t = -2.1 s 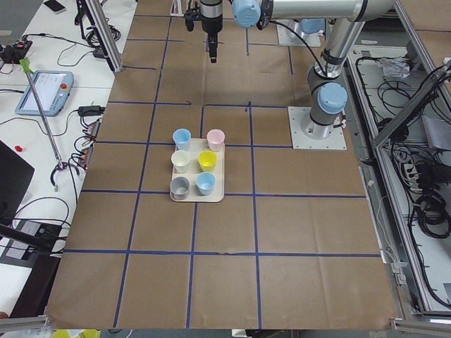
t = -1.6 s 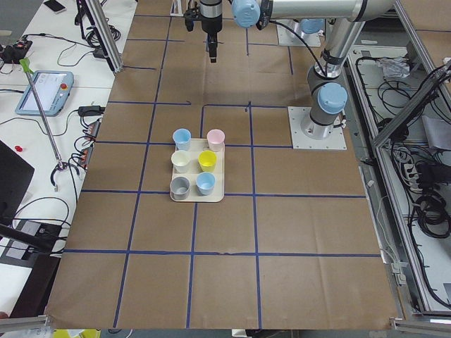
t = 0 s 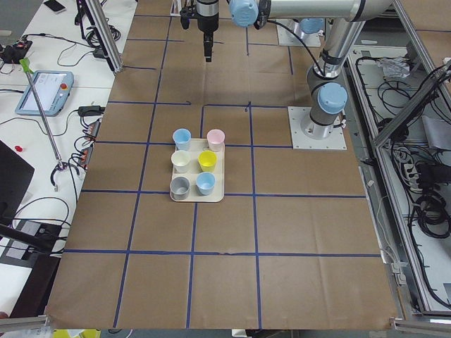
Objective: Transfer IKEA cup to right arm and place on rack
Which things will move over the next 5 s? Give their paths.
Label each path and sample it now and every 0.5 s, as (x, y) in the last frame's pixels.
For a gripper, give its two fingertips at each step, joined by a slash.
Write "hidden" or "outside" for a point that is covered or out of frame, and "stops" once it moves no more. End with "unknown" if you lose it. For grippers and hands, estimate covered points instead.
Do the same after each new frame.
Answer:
light blue cup: (182, 139) (182, 139) (182, 139) (182, 139) (182, 139) (182, 139) (182, 139) (182, 140) (182, 140) (181, 136) (179, 129)
robot's left gripper: (209, 62)/(209, 48) (201, 72)/(203, 57) (187, 90)/(190, 74) (180, 112)/(184, 96) (178, 124)/(182, 108) (180, 133)/(183, 117) (180, 138)/(184, 122) (182, 141)/(185, 125) (182, 140)/(184, 128) (183, 136)/(183, 133) (181, 130)/(181, 129)

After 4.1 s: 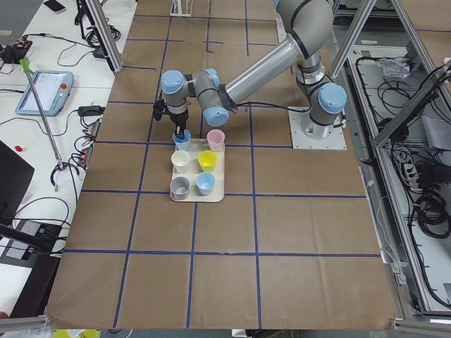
light blue cup: (182, 140) (180, 134) (179, 128) (177, 122) (173, 101) (170, 84) (168, 75) (166, 62) (167, 50) (174, 39) (181, 32)
robot's left gripper: (182, 139)/(184, 129) (182, 134)/(182, 133) (181, 128)/(181, 128) (179, 114)/(179, 114) (174, 94)/(174, 93) (173, 72)/(173, 72) (172, 68)/(172, 67) (168, 56)/(169, 56) (171, 48)/(171, 48) (179, 36)/(179, 36) (191, 29)/(191, 29)

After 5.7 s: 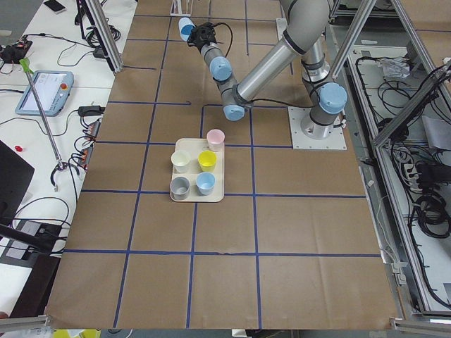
robot's right gripper: outside outside/(199, 2) outside/(192, 5) (185, 8)/(195, 23) (185, 7)/(195, 23) (185, 1)/(194, 18) (185, 2)/(194, 19) (187, 5)/(195, 22) (186, 8)/(195, 25) (185, 12)/(194, 29) (185, 13)/(194, 30)

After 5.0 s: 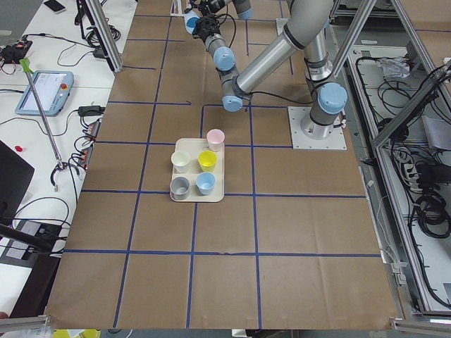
light blue cup: (192, 22) (191, 21) (191, 20) (190, 20) (188, 17) (183, 12) (180, 8) hidden hidden hidden hidden
robot's left gripper: (200, 20)/(200, 20) (200, 20)/(200, 20) (196, 20)/(201, 18) (187, 27)/(203, 16) (177, 37)/(192, 23) (168, 46)/(179, 28) (167, 54)/(171, 34) (179, 65)/(179, 48) (196, 69)/(196, 54) (202, 68)/(202, 53) (205, 65)/(205, 50)
robot's right gripper: (185, 13)/(194, 30) (184, 16)/(191, 29) (183, 14)/(189, 26) (182, 13)/(189, 26) (181, 12)/(187, 25) (176, 6)/(179, 14) (175, 3)/(175, 3) outside outside outside outside

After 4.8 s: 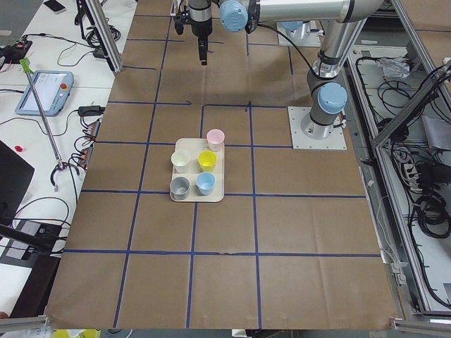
robot's left gripper: (205, 65)/(205, 51) (205, 64)/(206, 49) (205, 63)/(206, 49) (206, 63)/(206, 48) (206, 63)/(207, 48) (207, 63)/(207, 48) (208, 69)/(209, 54) (213, 91)/(214, 75) (217, 104)/(217, 87) (215, 120)/(216, 103) (212, 131)/(213, 116)

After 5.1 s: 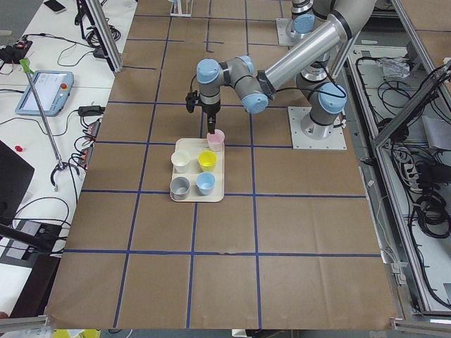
pink cup: (216, 140) (216, 140) (216, 140) (216, 141) (215, 141) (206, 133) (197, 124) (188, 113) (179, 100) (170, 86) (163, 77)
robot's left gripper: (213, 133)/(213, 117) (215, 137)/(215, 122) (216, 140)/(217, 124) (217, 140)/(217, 128) (217, 136)/(217, 135) (213, 133)/(213, 132) (202, 121)/(203, 121) (188, 107)/(188, 106) (176, 90)/(176, 89) (170, 78)/(171, 77) (166, 67)/(167, 66)
robot's right gripper: outside outside outside outside/(160, 5) outside/(162, 9) outside/(162, 13) outside/(161, 14) outside/(161, 12) outside/(160, 11) outside/(159, 6) outside/(164, 3)

